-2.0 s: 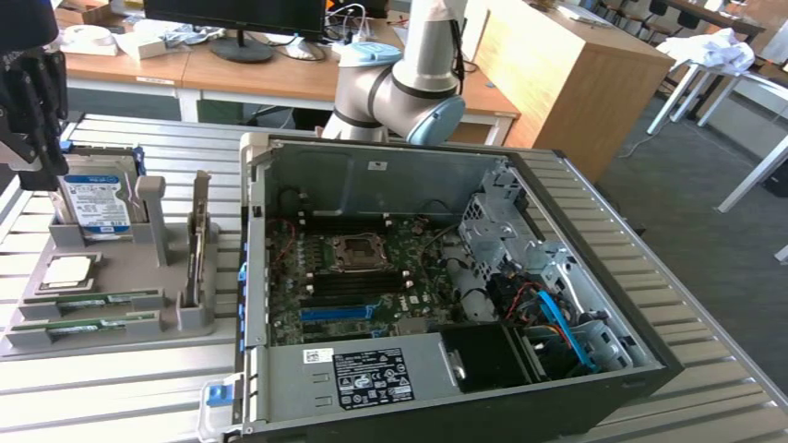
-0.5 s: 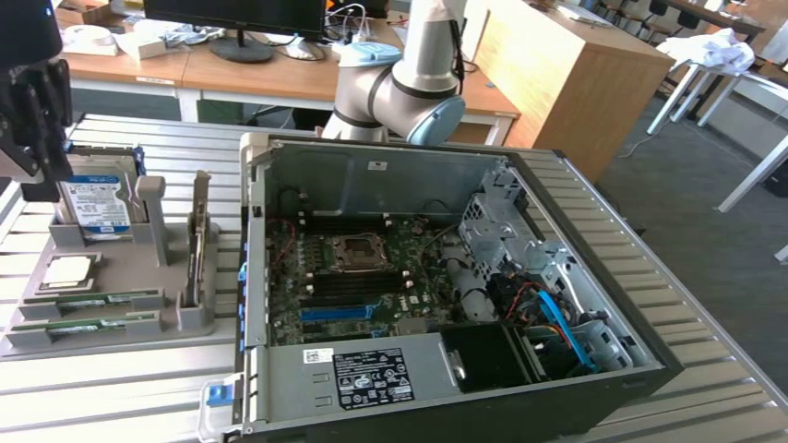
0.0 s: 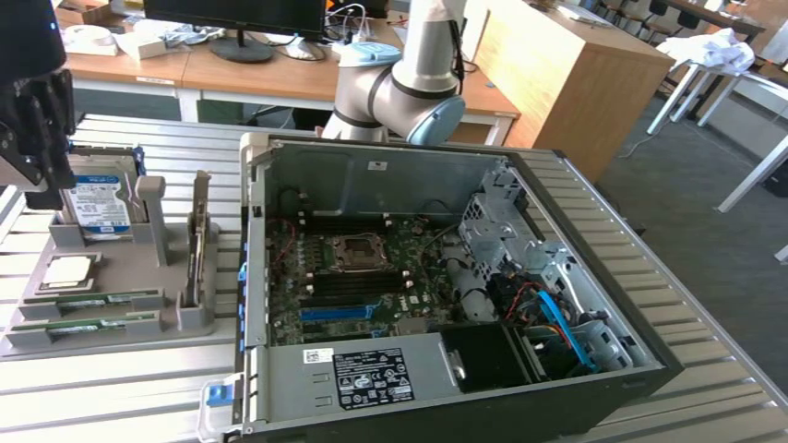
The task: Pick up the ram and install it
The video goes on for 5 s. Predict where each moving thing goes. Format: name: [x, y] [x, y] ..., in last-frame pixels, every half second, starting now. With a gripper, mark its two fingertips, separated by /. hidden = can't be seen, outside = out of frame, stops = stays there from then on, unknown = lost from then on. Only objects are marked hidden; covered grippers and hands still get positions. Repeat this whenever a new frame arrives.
gripper: [63, 188]/[52, 207] [66, 195]/[55, 214] [68, 202]/[57, 220] [70, 206]/[59, 225] [71, 210]/[61, 229] [72, 213]/[62, 232] [73, 215]/[63, 234] [74, 217]/[64, 236] [75, 220]/[65, 239] stops

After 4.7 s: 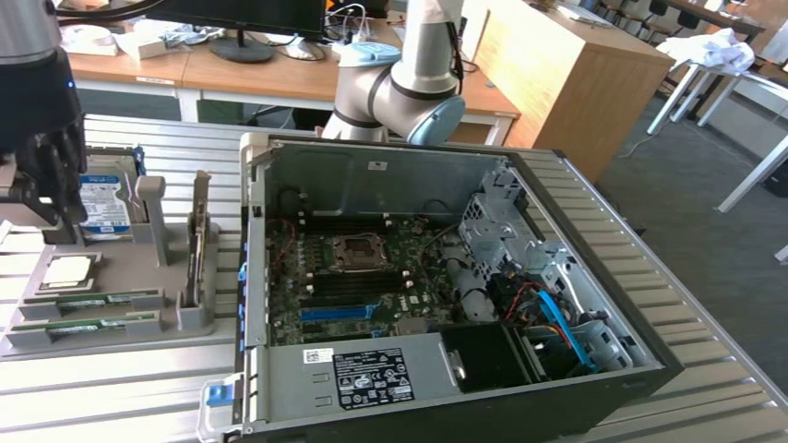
gripper: [75, 223]/[66, 242] [76, 224]/[66, 243] [76, 226]/[67, 245] [76, 227]/[67, 246] [77, 228]/[67, 247] [77, 229]/[68, 248] [78, 230]/[68, 250] [78, 232]/[69, 251] [79, 233]/[70, 253] [80, 236]/[71, 256] [81, 241]/[72, 260]

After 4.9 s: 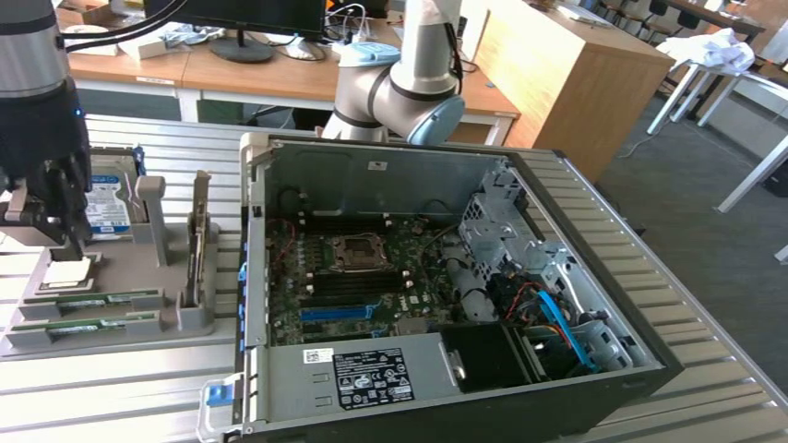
gripper: [81, 239]/[72, 259] [83, 245]/[74, 265] [85, 251]/[77, 270] [87, 256]/[78, 275] [88, 259]/[80, 278] [90, 265]/[82, 284] [91, 267]/[83, 287] [92, 271]/[84, 290] [93, 274]/[86, 293] [95, 278]/[87, 297] [96, 281]/[89, 301]

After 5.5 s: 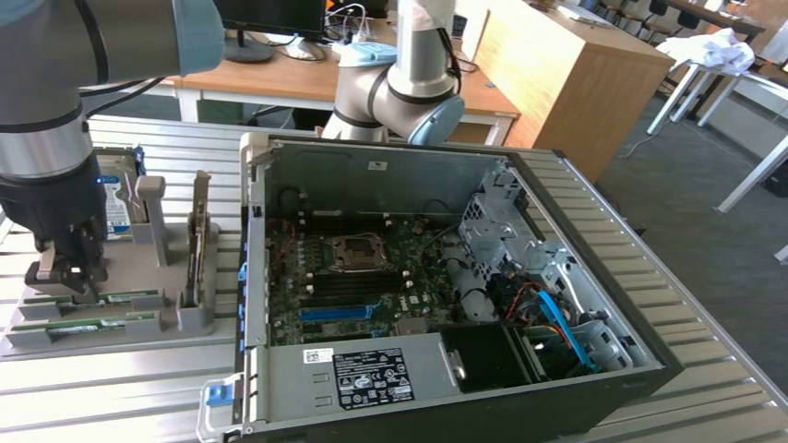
gripper: [96, 283]/[89, 302] [96, 284]/[89, 303] [95, 287]/[88, 306] [94, 289]/[87, 309] [94, 289]/[87, 309] [95, 292]/[88, 312] [97, 295]/[89, 315] stops

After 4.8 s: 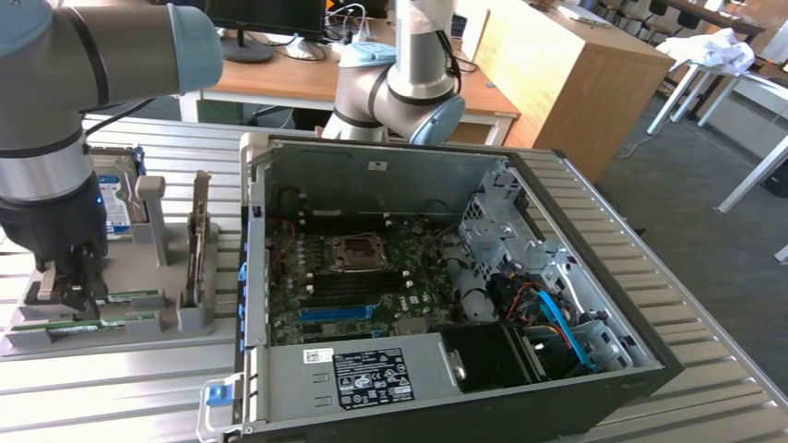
gripper: [97, 298]/[90, 318] [96, 300]/[89, 320] [96, 302]/[88, 322] [96, 303]/[89, 323] [97, 306]/[90, 326] [98, 307]/[91, 327] [98, 307]/[91, 327] [101, 307]/[94, 327] [105, 307]/[98, 327] [110, 307]/[104, 327] [111, 307]/[104, 327]

